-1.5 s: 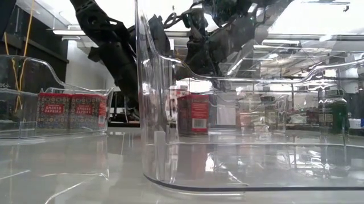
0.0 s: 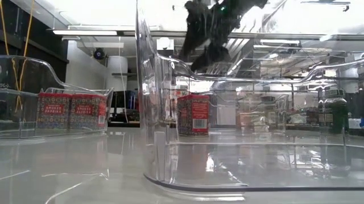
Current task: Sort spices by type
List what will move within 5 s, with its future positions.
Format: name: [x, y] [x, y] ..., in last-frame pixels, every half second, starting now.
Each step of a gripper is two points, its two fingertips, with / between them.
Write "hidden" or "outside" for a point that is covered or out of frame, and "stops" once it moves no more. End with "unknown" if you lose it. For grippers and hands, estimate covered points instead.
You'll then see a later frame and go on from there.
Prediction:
red smoked paprika tin: [193, 115] [193, 115] [193, 115] [193, 115] [191, 115] [190, 115] [189, 115] [189, 115] [189, 115] [188, 115] [191, 107]
robot's left gripper: outside outside outside outside outside outside [143, 9]/[144, 1] [187, 37]/[182, 27] [200, 86]/[184, 87] [195, 104]/[177, 106] [190, 114]/[179, 116]
robot's right gripper: [181, 59]/[192, 71] [180, 89]/[199, 95] [179, 92]/[199, 97] [181, 113]/[199, 114] [180, 111]/[197, 113] [179, 83]/[193, 86] [213, 49]/[219, 49] [266, 9]/[279, 20] [275, 25]/[288, 38] [275, 26]/[287, 39] [272, 25]/[284, 38]

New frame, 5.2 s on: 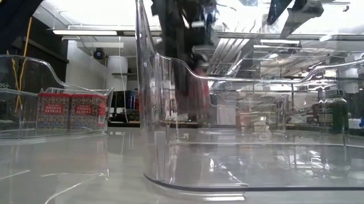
red smoked paprika tin: [195, 100] [126, 47] [52, 66] [42, 95] [39, 96] [40, 98] [41, 101] [43, 108] [44, 112] stops
robot's left gripper: [194, 95]/[187, 96] [135, 36]/[133, 31] [57, 70]/[49, 66] [45, 92]/[34, 93] [43, 92]/[31, 93] [77, 92]/[68, 94] [65, 91]/[53, 90] [50, 99]/[34, 100] [61, 82]/[43, 84] [68, 74]/[67, 73] [54, 102]/[54, 102]
robot's right gripper: [269, 26]/[281, 38] [254, 22]/[266, 34] [248, 25]/[261, 36] [245, 24]/[258, 36] [246, 23]/[259, 36] [245, 23]/[258, 36] stops

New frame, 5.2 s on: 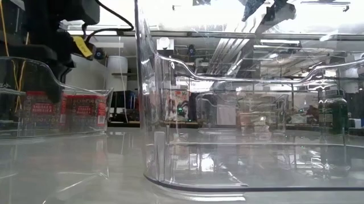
red smoked paprika tin: hidden hidden hidden hidden hidden hidden hidden hidden hidden [282, 116] [229, 115]
robot's left gripper: [57, 102]/[57, 102] [29, 95]/[29, 95] [21, 96]/[21, 96] [20, 95]/[20, 95] [6, 81]/[6, 81] [109, 2]/[109, 2] [146, 8]/[146, 8] [149, 4]/[149, 4] [149, 3]/[149, 3] [147, 6]/[147, 6] [136, 13]/[136, 13]
robot's right gripper: [243, 21]/[255, 34] [242, 20]/[255, 34] [240, 19]/[253, 32] [240, 19]/[253, 32] [247, 21]/[260, 37] [306, 18]/[308, 33] outside outside outside [318, 100]/[318, 100] [231, 101]/[231, 101]

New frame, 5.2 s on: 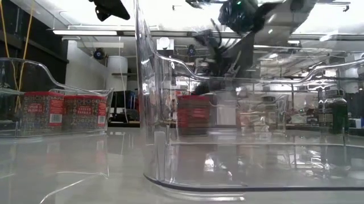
red smoked paprika tin: [193, 115] [185, 115] [181, 114] [181, 114] [181, 114] [181, 114] [147, 100] [105, 82] [71, 72] [72, 92] [70, 97]
robot's left gripper: [130, 19]/[130, 19] [127, 23]/[127, 23] [150, 34]/[151, 23] [184, 69]/[195, 59] [175, 100]/[189, 96] [174, 110]/[187, 107] [175, 71]/[179, 66] [95, 23]/[90, 18] [78, 66]/[65, 64] [81, 83]/[62, 83] [80, 89]/[60, 90]
robot's right gripper: [193, 95]/[193, 95] [152, 46]/[152, 46] [227, 25]/[227, 25] [276, 16]/[276, 16] [276, 22]/[276, 22] [277, 23]/[277, 23] [276, 23]/[276, 23] [274, 24]/[274, 24] [273, 25]/[273, 25] stops

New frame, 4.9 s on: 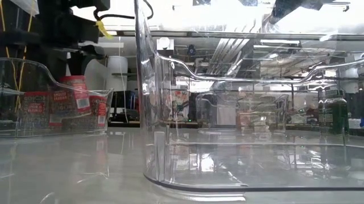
red smoked paprika tin: [69, 97] [71, 98] [70, 102] [70, 107] [69, 112] stops
robot's left gripper: [78, 89]/[57, 90] [79, 89]/[60, 91] [83, 88]/[65, 91] [80, 89]/[58, 91] [89, 76]/[65, 79] [92, 62]/[81, 58] [145, 36]/[140, 22] [165, 24]/[175, 12] [158, 38]/[168, 26] stops
robot's right gripper: [271, 24]/[271, 24] [271, 24]/[271, 24] [271, 24]/[271, 24] [271, 24]/[271, 24] [271, 24]/[271, 24] [271, 24]/[271, 24] [274, 23]/[274, 23] [317, 34]/[320, 36] [322, 82]/[345, 79] [314, 98]/[337, 96] [311, 107]/[333, 104]

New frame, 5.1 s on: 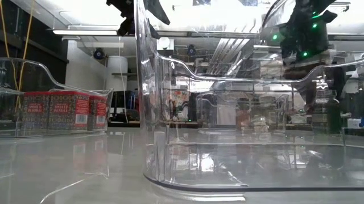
green oregano jar: [326, 112] [322, 104] [326, 97] [332, 90] [337, 87] [336, 96] [333, 99] [329, 99] stops
clear plastic bin: [253, 108] [253, 108] [253, 108] [253, 108] [254, 107] [257, 106] [260, 105] [263, 105] stops
robot's left gripper: [158, 38]/[168, 25] [156, 41]/[166, 28] [153, 43]/[162, 34] [153, 43]/[162, 34] [149, 47]/[158, 38] [148, 47]/[157, 39] stops
robot's right gripper: [312, 110]/[333, 105] [316, 109]/[329, 106] [266, 10]/[270, 27] [337, 9]/[316, 38] [341, 78]/[317, 86] [351, 79]/[321, 87] [345, 61]/[319, 71] [331, 36]/[313, 48] outside outside outside

